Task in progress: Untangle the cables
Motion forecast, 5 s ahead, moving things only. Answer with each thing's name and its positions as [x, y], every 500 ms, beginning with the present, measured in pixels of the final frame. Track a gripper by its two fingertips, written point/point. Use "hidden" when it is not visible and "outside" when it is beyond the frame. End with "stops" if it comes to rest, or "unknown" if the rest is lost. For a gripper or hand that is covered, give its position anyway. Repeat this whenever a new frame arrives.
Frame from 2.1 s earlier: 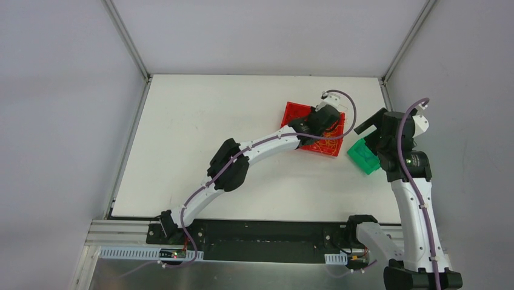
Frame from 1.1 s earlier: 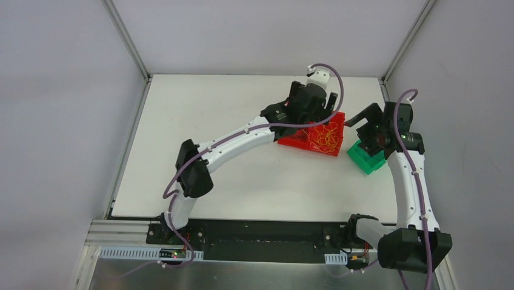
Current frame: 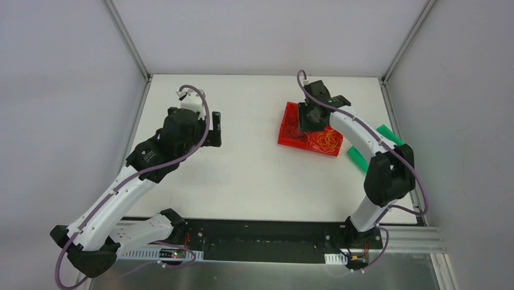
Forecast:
thin yellow cable: [324, 139] [324, 139] [324, 139] [325, 136] [326, 125] [328, 115] [330, 113] [332, 112] [335, 111] [337, 109] [339, 108]
robot's right gripper: [301, 131]/[311, 130] [302, 133]/[309, 132] [308, 133]/[308, 133] [321, 119]/[321, 119] [324, 97]/[324, 97] [326, 79]/[326, 79] [334, 102]/[334, 102] [335, 94]/[335, 94] [341, 77]/[341, 77] [336, 99]/[336, 99] [332, 99]/[332, 99]

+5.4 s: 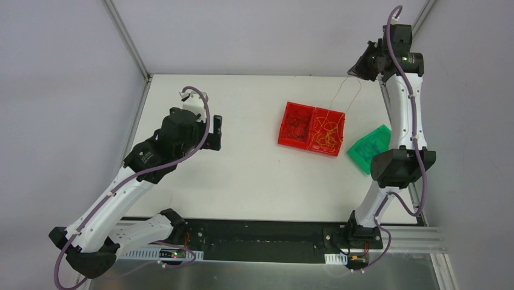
thin yellow cable: [341, 107] [346, 102] [353, 95] [349, 88] [330, 98] [332, 112] [333, 117] [332, 122] [327, 128] stops
robot's left gripper: [193, 126]/[220, 132] [193, 125]/[220, 131] [193, 125]/[220, 131] [213, 134]/[237, 139] [213, 132]/[237, 138] [212, 132]/[236, 138] stops
robot's right gripper: [350, 72]/[350, 72] [355, 71]/[355, 71] [367, 62]/[367, 62] [365, 55]/[365, 55] [348, 63]/[348, 63] [354, 80]/[354, 80] [365, 87]/[365, 87] [344, 98]/[344, 98] [333, 109]/[333, 109] [331, 123]/[331, 123] [333, 120]/[333, 120]

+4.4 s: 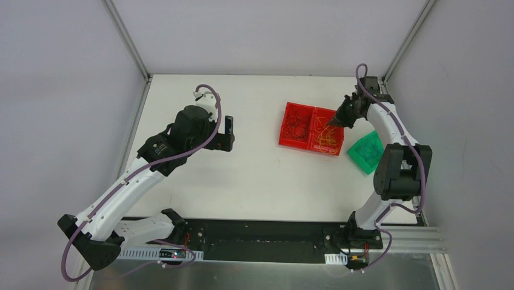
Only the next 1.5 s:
robot's right gripper: [329, 124]/[329, 124] [333, 118]/[333, 118] [326, 131]/[326, 131] [333, 102]/[343, 107]

